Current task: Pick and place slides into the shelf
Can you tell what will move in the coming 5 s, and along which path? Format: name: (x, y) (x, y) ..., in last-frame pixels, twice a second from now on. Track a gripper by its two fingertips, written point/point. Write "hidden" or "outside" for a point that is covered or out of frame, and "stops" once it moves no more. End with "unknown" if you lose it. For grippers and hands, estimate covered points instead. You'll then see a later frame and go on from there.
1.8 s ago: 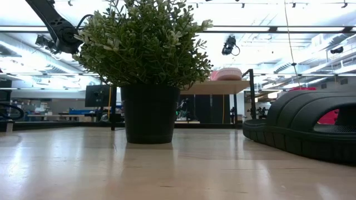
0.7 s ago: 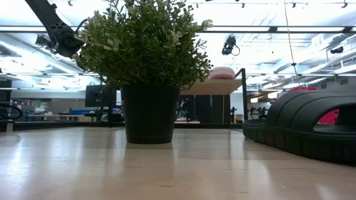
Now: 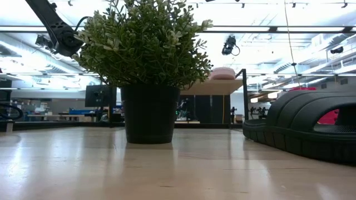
black slide sandal: (317, 127) (317, 127) (317, 127) (317, 127) (317, 127) (317, 127) (317, 127) (317, 127) (318, 123) (318, 81) (314, 12)
left gripper: (135, 66)/(148, 66) (133, 66)/(150, 66) (126, 59)/(145, 53) (119, 52)/(140, 40) (112, 34)/(131, 20) (108, 8)/(120, 0) outside outside outside outside outside
right gripper: outside outside outside outside (249, 23)/(273, 4) (281, 50)/(307, 17) (291, 68)/(314, 35) (304, 90)/(323, 58) (307, 97)/(325, 76) (306, 93)/(324, 81) outside

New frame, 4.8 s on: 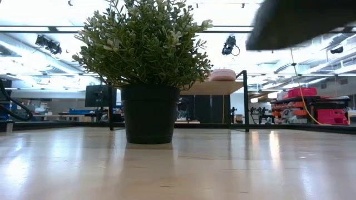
left gripper: outside outside outside outside outside (96, 6)/(97, 0) (91, 12)/(96, 6) (89, 15)/(99, 9) (98, 9)/(115, 1) (102, 18)/(128, 6) (104, 17)/(130, 10)
right gripper: outside outside outside outside outside (133, 33)/(141, 31) (130, 32)/(138, 29) (124, 29)/(132, 26) (121, 26)/(130, 23) stops

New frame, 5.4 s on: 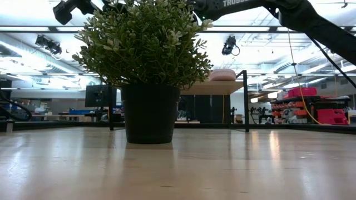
black slide sandal: hidden hidden hidden (107, 42) hidden hidden hidden (106, 60) (112, 68) (116, 72) hidden
wooden shelf with black frame: (179, 94) (179, 94) (179, 94) (179, 94) (179, 94) (179, 94) (179, 94) (179, 94) (183, 94) (186, 94) (187, 94)
pink slide sandal: (222, 76) (222, 76) (222, 76) (222, 76) (222, 76) (222, 76) (222, 76) (222, 76) (227, 76) (230, 76) (231, 76)
left gripper: (109, 17)/(126, 12) (111, 15)/(126, 11) (113, 13)/(127, 10) (106, 28)/(118, 25) (112, 42)/(124, 39) (114, 49)/(126, 46) (110, 52)/(121, 49) (105, 53)/(117, 51) (108, 61)/(120, 59) (112, 66)/(124, 63) (113, 65)/(126, 63)

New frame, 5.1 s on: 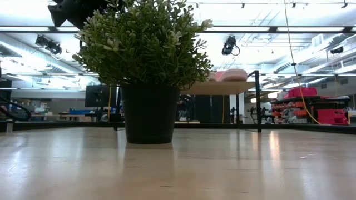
left gripper: (113, 65)/(127, 63) (110, 65)/(131, 63) (111, 65)/(135, 63) (112, 66)/(137, 63) (108, 66)/(133, 63) (107, 62)/(132, 58) (108, 57)/(133, 52) (109, 50)/(134, 44) (114, 35)/(138, 28) (119, 20)/(142, 13) (123, 8)/(145, 0)

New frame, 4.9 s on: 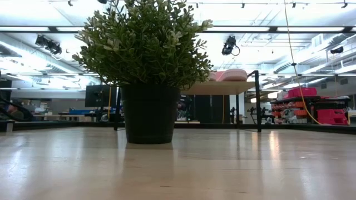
left gripper: (122, 8)/(145, 0) (124, 8)/(145, 0) (125, 7)/(145, 0) (125, 7)/(145, 0) (122, 4)/(138, 0) (113, 0)/(122, 0) (105, 3)/(111, 3) (104, 17)/(107, 15) (103, 20)/(105, 18) (98, 30)/(100, 29) (91, 42)/(93, 40)

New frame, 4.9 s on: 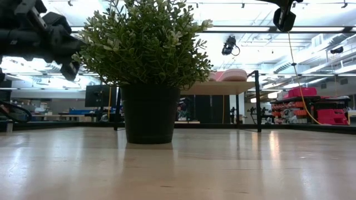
left gripper: (92, 46)/(94, 44) (87, 27)/(89, 25) (90, 39)/(92, 37) (89, 42)/(91, 41) (89, 44)/(91, 43) stops
right gripper: (255, 0)/(257, 0) (254, 0)/(256, 0) (254, 0)/(256, 0) (275, 2)/(277, 0) (286, 5)/(288, 2) (285, 9)/(287, 7) (288, 10)/(289, 8) (290, 23)/(291, 21) (284, 47)/(286, 45) stops

